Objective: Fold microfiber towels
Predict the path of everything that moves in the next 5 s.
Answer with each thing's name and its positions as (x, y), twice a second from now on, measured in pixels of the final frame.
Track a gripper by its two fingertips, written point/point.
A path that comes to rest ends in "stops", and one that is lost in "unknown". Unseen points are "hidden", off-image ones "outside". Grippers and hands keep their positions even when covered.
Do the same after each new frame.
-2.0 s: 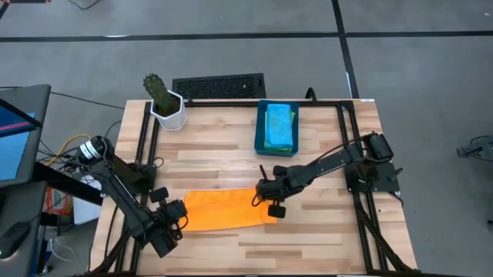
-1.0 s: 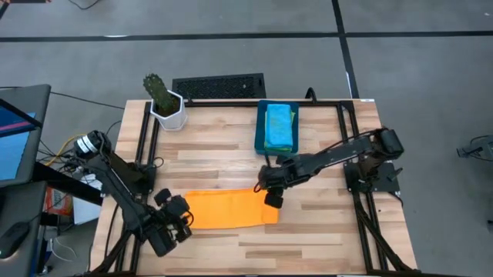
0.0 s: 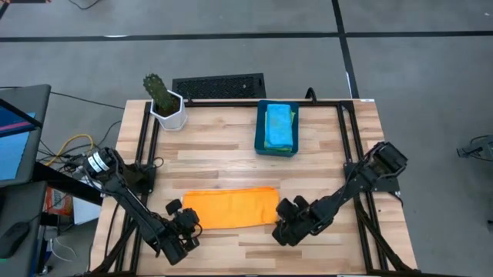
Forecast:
robot's left gripper: (195, 219)/(196, 222) (195, 219)/(196, 222) (192, 221)/(193, 224) (191, 222)/(192, 225) (204, 203)/(205, 205) (203, 209)/(203, 209) (198, 207)/(198, 208) (198, 208)/(198, 208) (205, 213)/(205, 213) (202, 227)/(202, 227) (199, 228)/(199, 228)
robot's right gripper: (276, 223)/(280, 215) (276, 222)/(279, 218) (283, 219)/(284, 219) (285, 209)/(289, 202) (270, 192)/(275, 185) (274, 184)/(277, 180) (274, 178)/(277, 176) (281, 208)/(281, 207) (278, 207)/(278, 206) (276, 205)/(277, 204) (259, 211)/(259, 210)

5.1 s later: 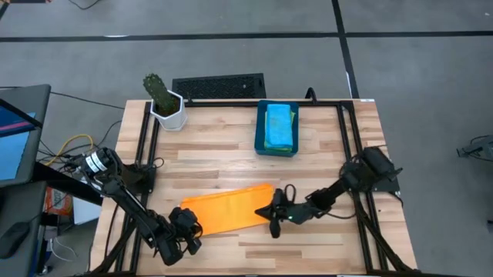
orange microfiber towel: (229, 209) (229, 209) (232, 207) (237, 203) (237, 198) stops
robot's left gripper: (199, 228)/(199, 228) (199, 227)/(199, 227) (203, 222)/(203, 222) (206, 214)/(206, 214) (199, 203)/(199, 203) (234, 206)/(234, 206) (234, 212)/(234, 212) stops
robot's right gripper: (256, 213)/(256, 213) (256, 215)/(256, 214) (257, 211)/(257, 210) (255, 217)/(255, 216) (255, 212)/(255, 211) (254, 209)/(254, 208) (254, 209)/(254, 208) (265, 212)/(265, 211) (273, 214)/(273, 213) (285, 209)/(285, 209) (290, 205)/(291, 204)

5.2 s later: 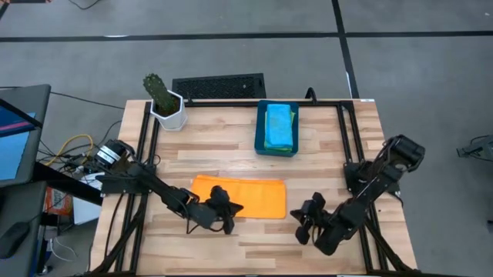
robot's left gripper: (243, 207)/(243, 207) (255, 209)/(255, 209) (258, 217)/(258, 217) (257, 213)/(257, 213) (255, 213)/(255, 213) (254, 213)/(254, 213) (251, 215)/(251, 215) (237, 216)/(237, 216) (236, 216)/(236, 216) (235, 216)/(235, 216) (230, 207)/(230, 207)
robot's right gripper: (290, 213)/(291, 211) (282, 220)/(284, 214) (283, 220)/(285, 215) (284, 219)/(284, 216) (283, 219)/(283, 217) (275, 219)/(275, 218) (263, 211)/(263, 210) (260, 212)/(260, 211) (249, 207)/(249, 206) (251, 215)/(251, 214) (270, 231)/(270, 231)

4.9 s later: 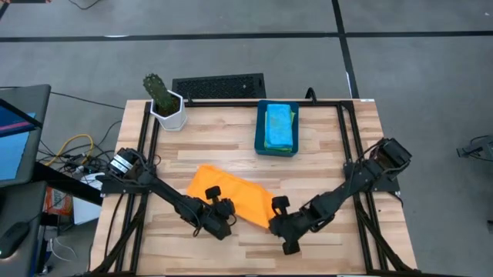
robot's left gripper: (229, 208)/(229, 208) (249, 218)/(249, 218) (247, 226)/(247, 226) (244, 230)/(244, 230) (246, 221)/(246, 221) (246, 225)/(246, 225) (246, 225)/(246, 225) (244, 227)/(244, 227) (226, 219)/(226, 219) (223, 213)/(223, 213) (223, 213)/(223, 213)
robot's right gripper: (270, 229)/(270, 228) (268, 227)/(267, 227) (268, 228)/(268, 227) (267, 227)/(267, 226) (267, 226)/(267, 225) (267, 226)/(267, 226) (257, 220)/(257, 220) (241, 216)/(241, 216) (236, 219)/(236, 218) (233, 216)/(232, 215) (229, 216)/(229, 215)

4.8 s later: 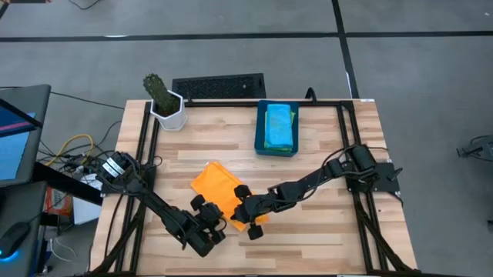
robot's left gripper: (223, 213)/(223, 213) (223, 213)/(223, 213) (222, 215)/(222, 215) (229, 226)/(229, 226) (231, 221)/(231, 221) (228, 219)/(228, 219) stops
robot's right gripper: (231, 219)/(231, 219) (228, 217)/(228, 216) (230, 218)/(229, 216) (226, 212)/(225, 205) (245, 209)/(242, 200) (266, 232)/(262, 224) (261, 226)/(259, 218) (262, 227)/(260, 221) (263, 223)/(263, 222) (252, 212)/(252, 211) (243, 191)/(243, 190)

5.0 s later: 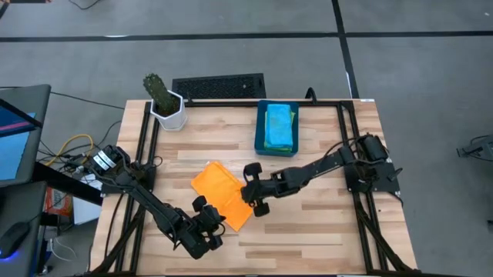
robot's left gripper: (226, 218)/(226, 218) (227, 215)/(227, 215) (229, 215)/(229, 215) (231, 219)/(231, 219) (235, 219)/(235, 219) (232, 209)/(232, 209) (228, 210)/(228, 210) (228, 211)/(228, 211) (229, 206)/(229, 206) (229, 211)/(229, 211) (229, 213)/(229, 213)
robot's right gripper: (243, 191)/(243, 190) (241, 188)/(241, 184) (238, 195)/(238, 188) (239, 205)/(239, 201) (240, 198)/(240, 194) (241, 196)/(241, 193) (236, 195)/(236, 192) (235, 199)/(236, 195) (233, 198)/(233, 195) (235, 222)/(234, 219) (239, 226)/(239, 223)

